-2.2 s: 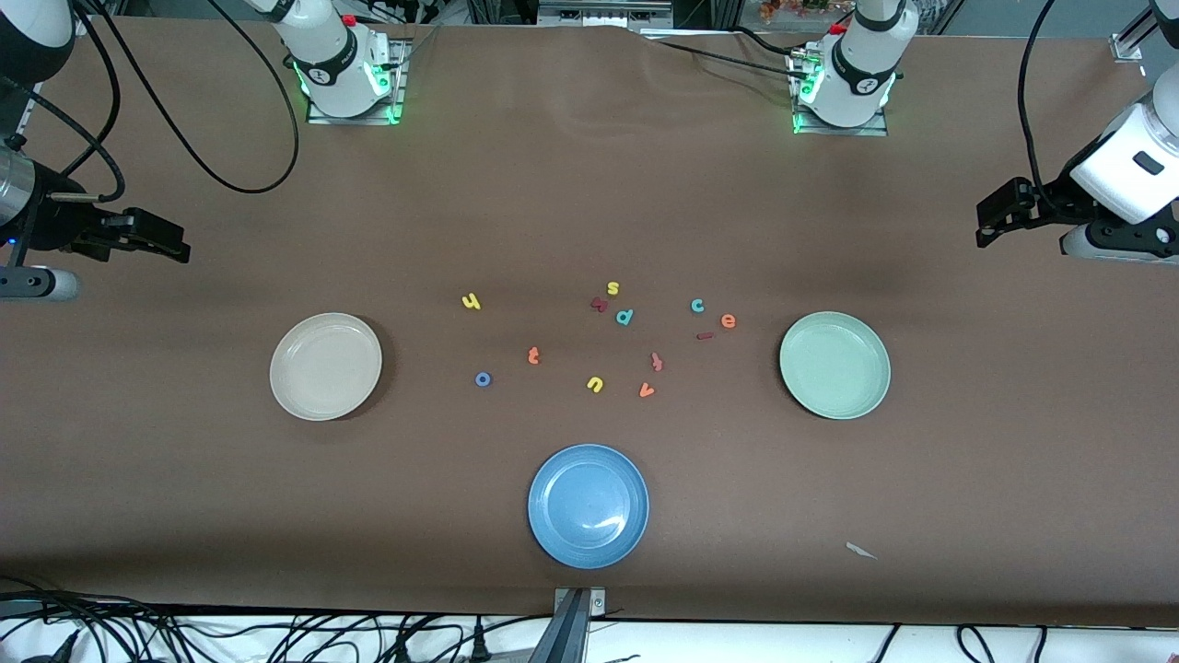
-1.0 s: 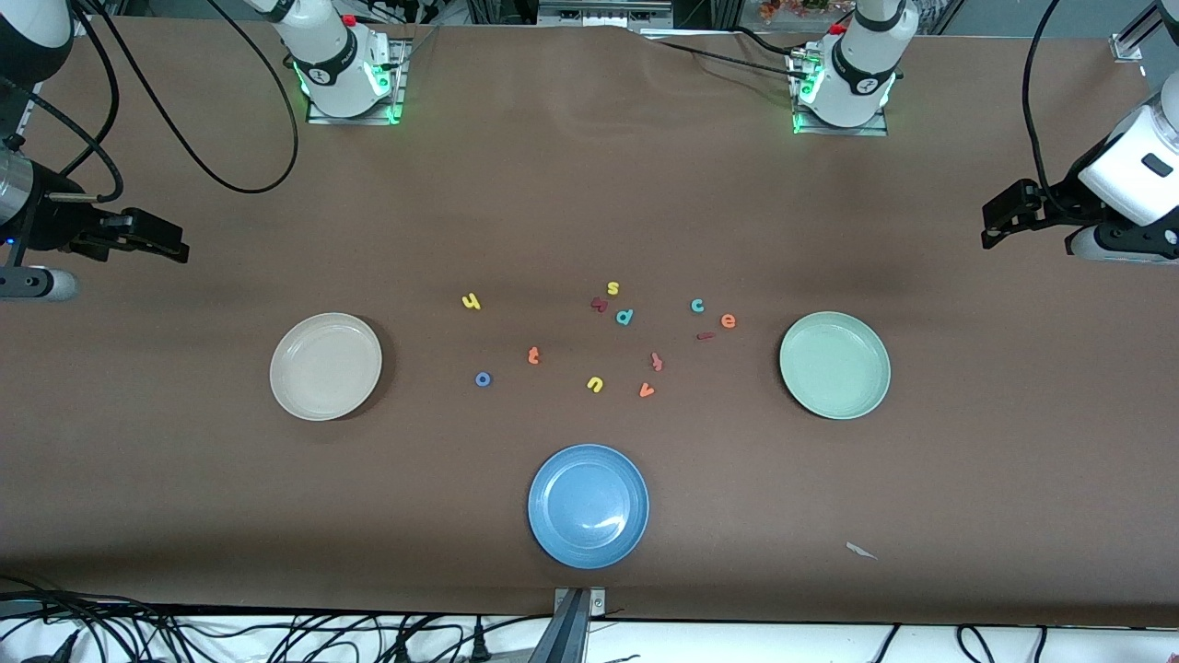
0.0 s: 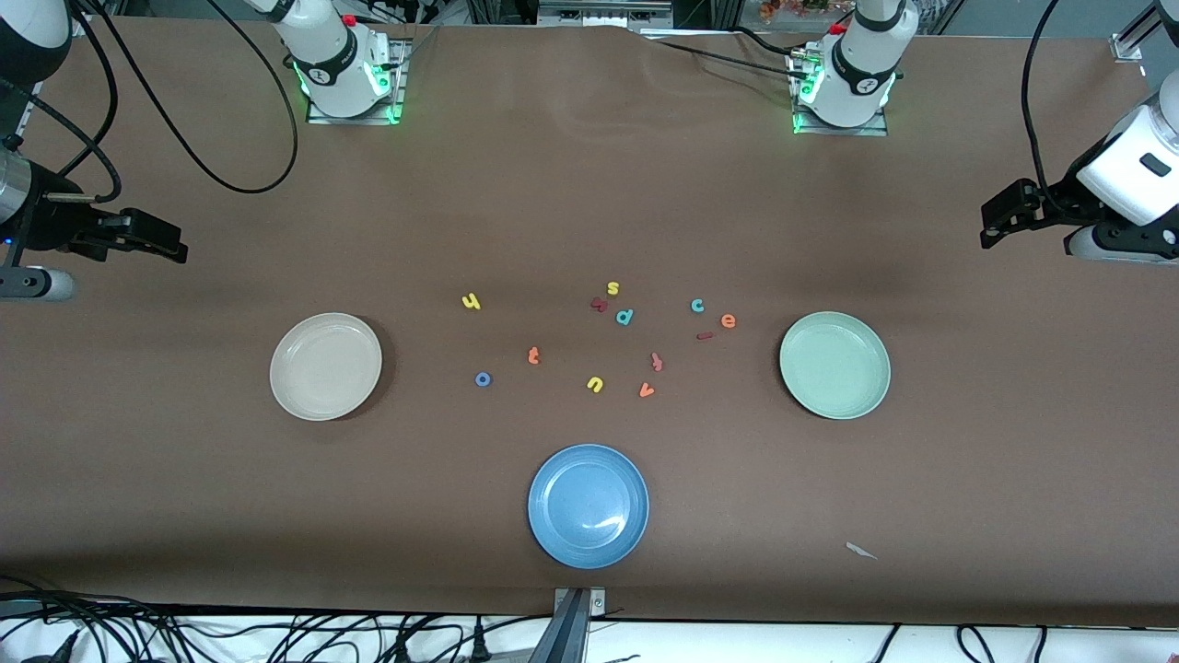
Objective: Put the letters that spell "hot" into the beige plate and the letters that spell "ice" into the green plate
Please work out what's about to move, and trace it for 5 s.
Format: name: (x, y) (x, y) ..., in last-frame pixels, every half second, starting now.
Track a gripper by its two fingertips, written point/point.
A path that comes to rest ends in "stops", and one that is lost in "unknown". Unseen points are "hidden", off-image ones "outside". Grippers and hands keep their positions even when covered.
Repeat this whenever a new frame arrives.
robot's left gripper: (988, 239)/(1065, 244) (989, 239)/(1066, 244) (989, 239)/(1066, 244) (989, 239)/(1066, 244) (973, 237)/(1050, 244) (979, 237)/(1057, 244) (980, 237)/(1057, 244) (958, 261)/(1030, 267) (827, 282)/(886, 298) (759, 285)/(808, 313) (733, 307)/(768, 344)
robot's right gripper: (110, 254)/(182, 256) (110, 254)/(182, 256) (110, 254)/(182, 256) (109, 255)/(182, 256) (109, 255)/(182, 256) (109, 255)/(182, 256) (109, 255)/(182, 256) (109, 255)/(181, 257) (143, 268)/(214, 266) (204, 287)/(272, 287) (273, 294)/(336, 297)

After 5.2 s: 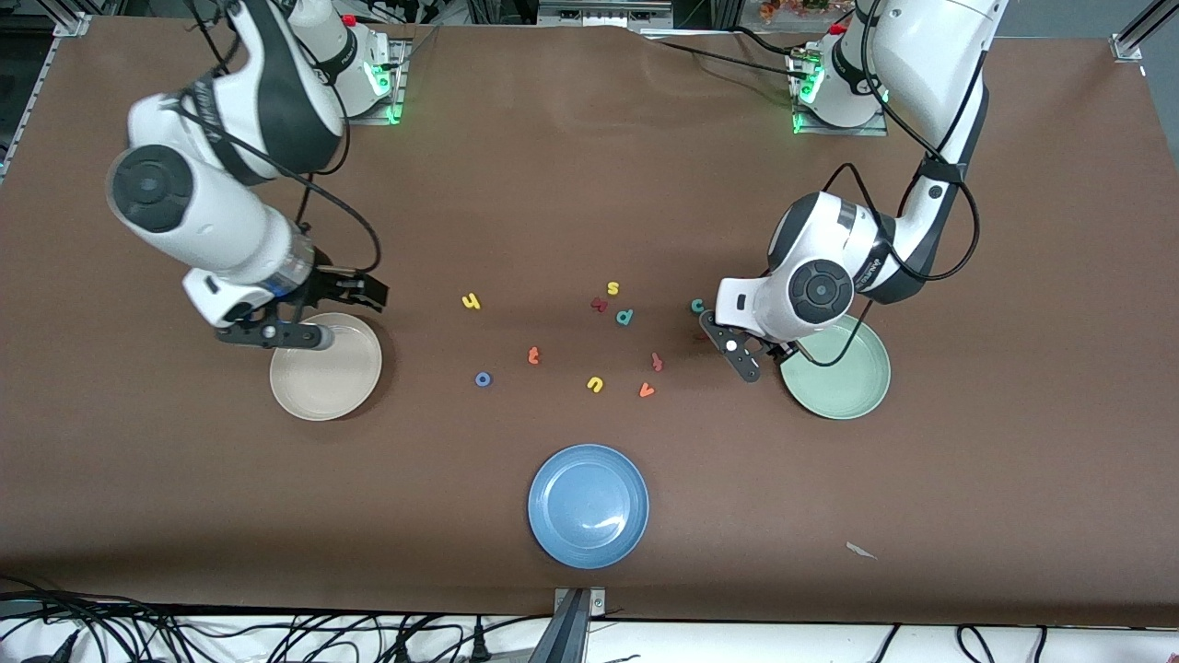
blue letter o: (483, 379) (483, 379) (483, 379) (483, 379) hidden hidden hidden hidden hidden hidden (335, 357)
robot's left gripper: (734, 306)/(765, 347) (728, 306)/(753, 348) (717, 301)/(739, 339) (724, 320)/(734, 337) (737, 318)/(745, 332) (801, 341)/(810, 356) (814, 344)/(831, 371) (768, 324)/(799, 367) (706, 313)/(728, 353) (706, 325)/(719, 356) (706, 331)/(714, 352)
robot's right gripper: (316, 302)/(375, 306) (390, 327)/(443, 332) (436, 349)/(485, 357) (459, 364)/(504, 373) (463, 374)/(502, 382) (472, 379)/(495, 383) (479, 381)/(492, 384) (459, 383)/(474, 385) (369, 373)/(385, 373) (324, 356)/(339, 354) (339, 351)/(384, 346)

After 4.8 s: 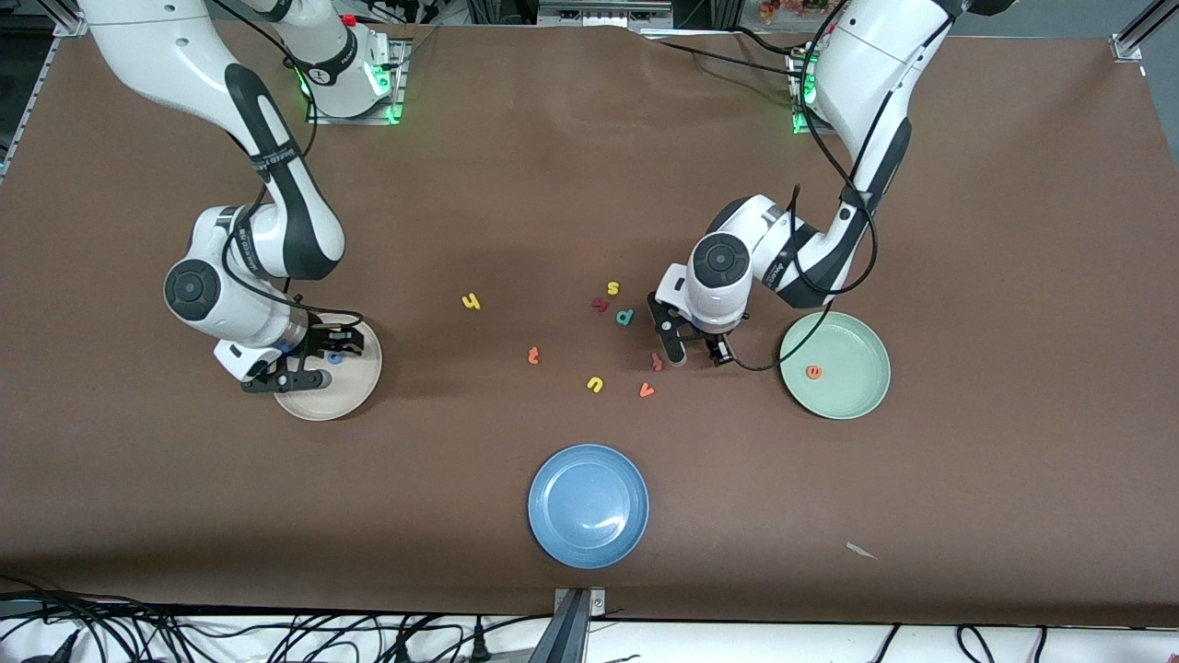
robot's left gripper: (704, 326)/(716, 356) (709, 340)/(711, 345) (737, 349)/(739, 354) (823, 366)/(826, 371) (815, 347)/(831, 370) (734, 303)/(770, 340) (669, 277)/(715, 292) (675, 296)/(716, 300) (681, 302)/(708, 303) (685, 303)/(697, 303) (704, 308)/(716, 308)
robot's right gripper: (323, 354)/(357, 351) (381, 339)/(427, 333) (433, 319)/(479, 311) (449, 307)/(494, 294) (441, 312)/(484, 298) (451, 312)/(478, 303) (460, 309)/(481, 302) (465, 309)/(479, 304) (464, 317)/(477, 314) (381, 353)/(395, 349) (322, 360)/(337, 357)

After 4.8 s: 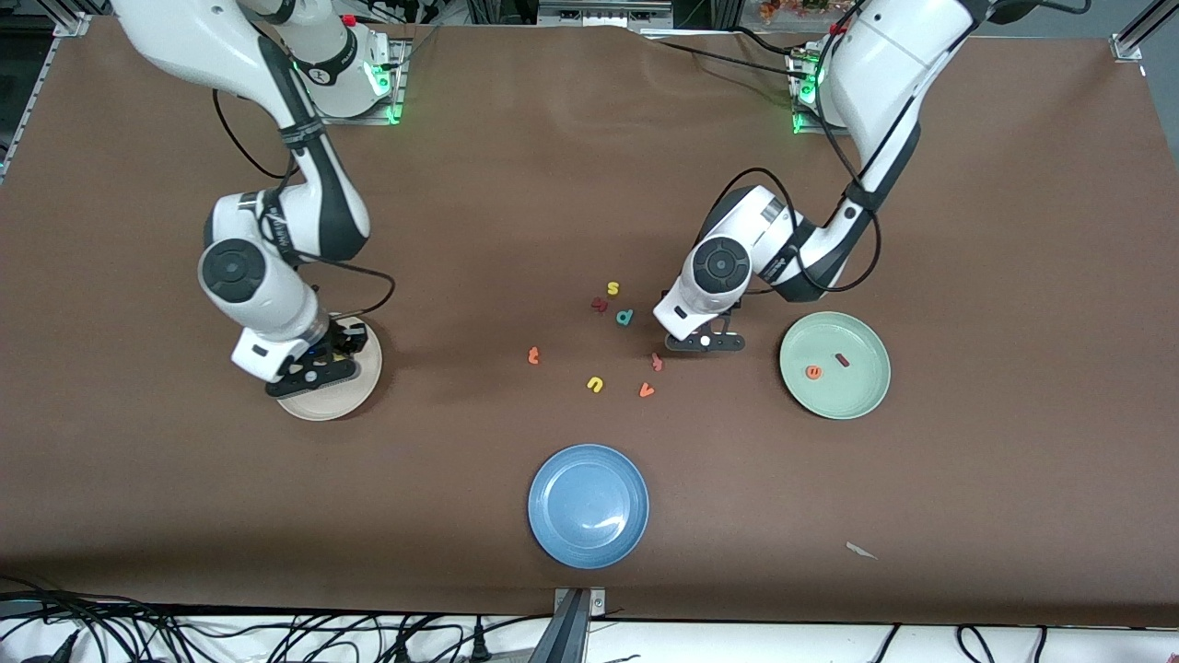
robot's left gripper: (690, 307)/(702, 307) (742, 324)/(755, 325) (805, 340)/(820, 343) (792, 340)/(838, 350) (820, 336)/(880, 347) (886, 336)/(959, 344) (977, 282)/(1057, 285) (973, 246)/(1052, 249) (940, 234)/(1012, 240) (939, 242)/(1010, 247) (944, 244)/(1016, 250)
robot's right gripper: (334, 362)/(349, 358) (324, 358)/(354, 353) (359, 357)/(409, 352) (435, 353)/(484, 359) (490, 352)/(535, 366) (506, 352)/(547, 364) (520, 355)/(544, 362) (530, 358)/(539, 360) (470, 368)/(480, 370) (394, 362)/(405, 362) (320, 359)/(330, 357)

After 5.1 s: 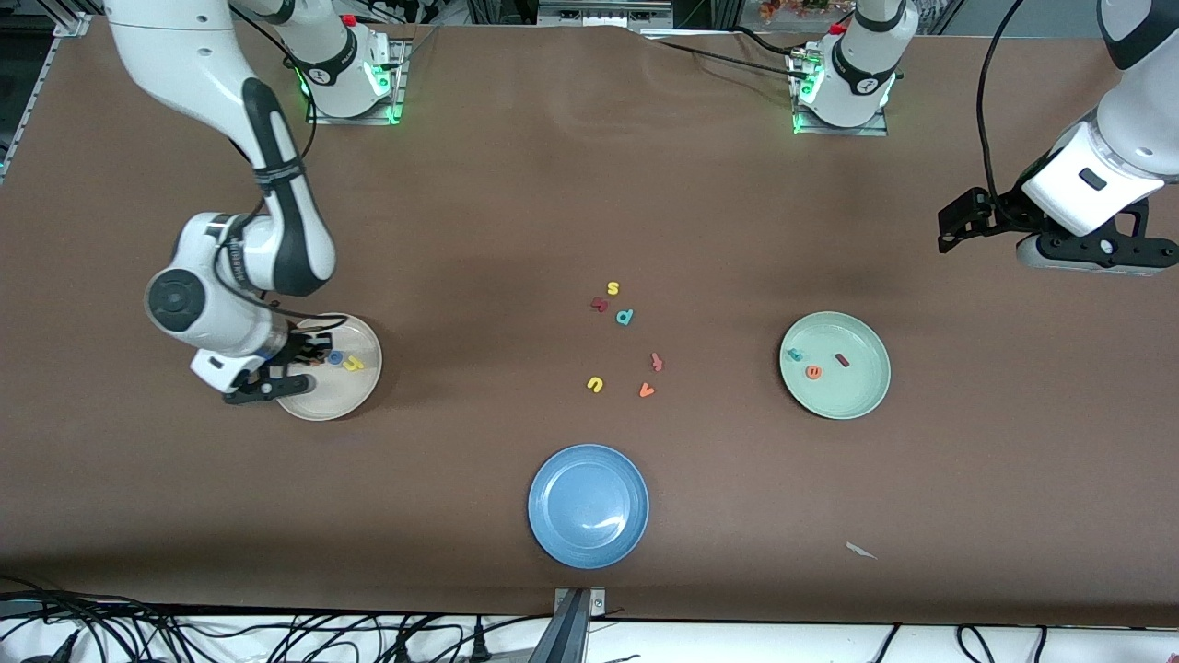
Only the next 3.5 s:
robot's right gripper: (309, 361)/(321, 359) (309, 371)/(348, 367) (317, 360)/(370, 357) (259, 326)/(316, 322) (177, 244)/(243, 240) (134, 216)/(205, 213) (132, 227)/(203, 225) (134, 237)/(205, 236)

